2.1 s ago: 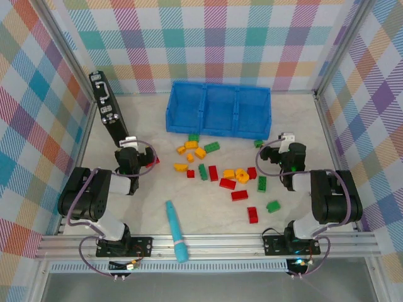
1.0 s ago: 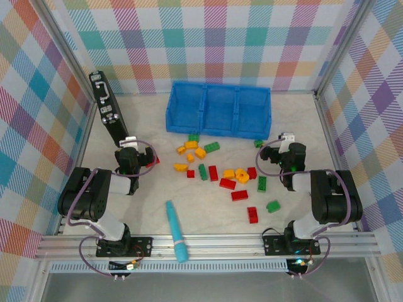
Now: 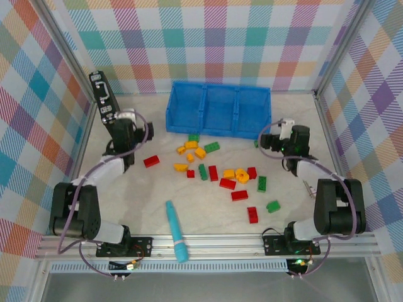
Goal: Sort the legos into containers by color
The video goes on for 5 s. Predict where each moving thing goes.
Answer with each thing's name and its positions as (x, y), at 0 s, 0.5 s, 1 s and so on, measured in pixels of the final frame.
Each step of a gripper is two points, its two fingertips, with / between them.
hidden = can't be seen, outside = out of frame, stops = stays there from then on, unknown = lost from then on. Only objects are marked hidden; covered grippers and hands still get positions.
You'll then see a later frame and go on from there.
robot's left gripper: (125, 127)/(147, 125) (147, 122)/(171, 129) (143, 120)/(167, 128) (140, 120)/(165, 127) (142, 119)/(166, 127) (143, 120)/(167, 128) (143, 120)/(167, 127) (142, 119)/(167, 127) (142, 119)/(167, 127) (145, 119)/(169, 127) (148, 118)/(171, 127)
robot's right gripper: (264, 136)/(282, 135) (260, 148)/(278, 148) (252, 148)/(269, 147) (252, 149)/(265, 148) (256, 149)/(263, 148) (257, 149)/(262, 148) (260, 148)/(265, 147) (254, 149)/(267, 147) (253, 146)/(265, 144) (255, 147)/(262, 146) (257, 149)/(263, 148)

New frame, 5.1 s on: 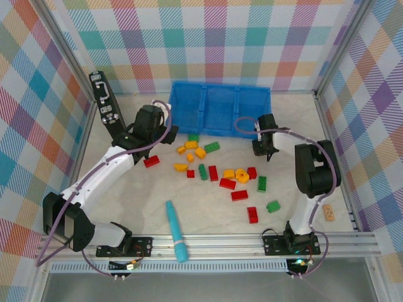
robot's left gripper: (148, 118)/(171, 127) (149, 118)/(172, 127) (151, 118)/(175, 127) (141, 98)/(169, 107) (132, 89)/(161, 98) (133, 89)/(163, 99) (135, 91)/(164, 100) (138, 93)/(167, 103) (138, 96)/(166, 106) stops
robot's right gripper: (258, 151)/(264, 150) (261, 140)/(267, 140) (252, 118)/(259, 117) (249, 121)/(259, 119) (236, 133)/(250, 129) (235, 172)/(249, 168) (240, 178)/(253, 176) (245, 170)/(257, 169) (249, 167)/(260, 167) (247, 169)/(258, 169) (249, 168)/(256, 169)

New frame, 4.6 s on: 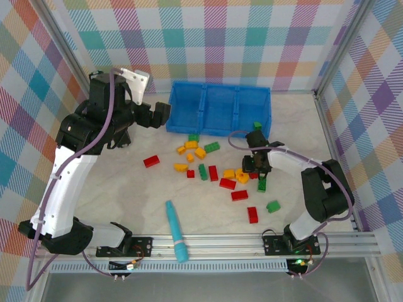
small red lego brick: (253, 173) (253, 173) (249, 145) hidden hidden hidden (225, 116) stops
robot's left gripper: (138, 96)/(166, 106) (138, 96)/(166, 106) (135, 97)/(164, 107) (133, 97)/(161, 108) (133, 97)/(162, 107) (133, 97)/(161, 107) (132, 97)/(161, 107) (120, 96)/(151, 105) (122, 94)/(153, 102) (120, 93)/(151, 101) (118, 93)/(150, 101)
robot's right gripper: (247, 169)/(257, 169) (250, 168)/(256, 169) (249, 154)/(255, 154) (231, 107)/(237, 105) (220, 103)/(225, 101) (217, 107)/(225, 104) (216, 113)/(228, 107) (231, 157)/(250, 152) (235, 177)/(255, 173) (235, 175)/(252, 172) (235, 176)/(250, 173)

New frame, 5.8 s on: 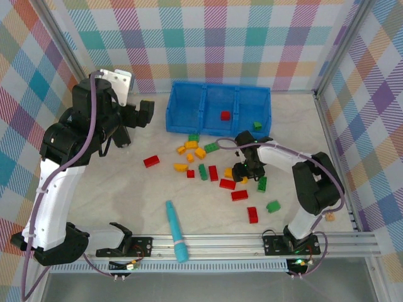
rounded yellow lego piece: (242, 176) (242, 175) (241, 157) hidden (184, 101) hidden hidden (189, 108) stops
robot's left gripper: (115, 93)/(147, 102) (116, 95)/(148, 104) (108, 98)/(141, 106) (99, 100)/(134, 107) (98, 101)/(133, 108) (93, 103)/(128, 111) (97, 104)/(131, 112) (100, 104)/(134, 114) (105, 104)/(138, 115) (108, 104)/(140, 114) (109, 101)/(142, 112)
robot's right gripper: (238, 180)/(252, 177) (238, 177)/(247, 175) (236, 158)/(244, 155) (209, 96)/(217, 92) (183, 102)/(190, 97) (184, 107)/(192, 100) (185, 110)/(193, 102) (205, 127)/(219, 119) (224, 171)/(241, 169) (221, 172)/(237, 170) (225, 171)/(233, 169)

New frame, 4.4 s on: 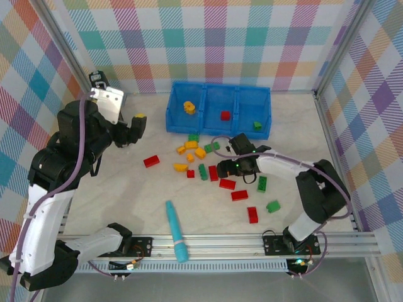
square yellow lego brick: hidden (229, 170) hidden hidden hidden (179, 118) stops
long green lego brick: (262, 184) (262, 184) (262, 184) (262, 184) (262, 184) (262, 184) (262, 184) (262, 184) (262, 184) (260, 183) (257, 157)
robot's right gripper: (221, 173)/(238, 171) (224, 171)/(234, 169) (218, 143)/(226, 141) (196, 108)/(203, 105) (189, 106)/(196, 101) (187, 109)/(199, 102) (219, 119)/(235, 114) (260, 171)/(276, 176) (254, 180)/(269, 186) (255, 180)/(264, 183) (257, 171)/(263, 172)

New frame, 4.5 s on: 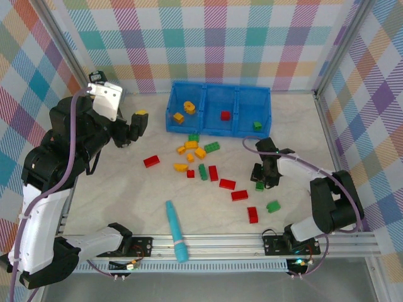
long green lego brick: (260, 183) (257, 157) (254, 130) (251, 116) (249, 120) stops
chunky green lego brick: (273, 206) (273, 206) (273, 206) (273, 206) (273, 206) (273, 206) (273, 206) (273, 206) (273, 206) (275, 199) (279, 188)
robot's left gripper: (109, 100)/(142, 111) (105, 100)/(138, 112) (103, 101)/(137, 112) (103, 101)/(137, 112) (106, 98)/(139, 109) (110, 97)/(142, 109) (118, 99)/(149, 113) (119, 101)/(149, 115) (118, 102)/(149, 117) stops
robot's right gripper: (255, 180)/(264, 182) (257, 171)/(263, 172) (254, 134)/(260, 134) (248, 111)/(254, 111) (245, 111)/(255, 112) (258, 125)/(275, 128) (270, 185)/(288, 199) (268, 198)/(281, 216) (268, 201)/(278, 219) (270, 202)/(278, 215) (273, 207)/(278, 214)

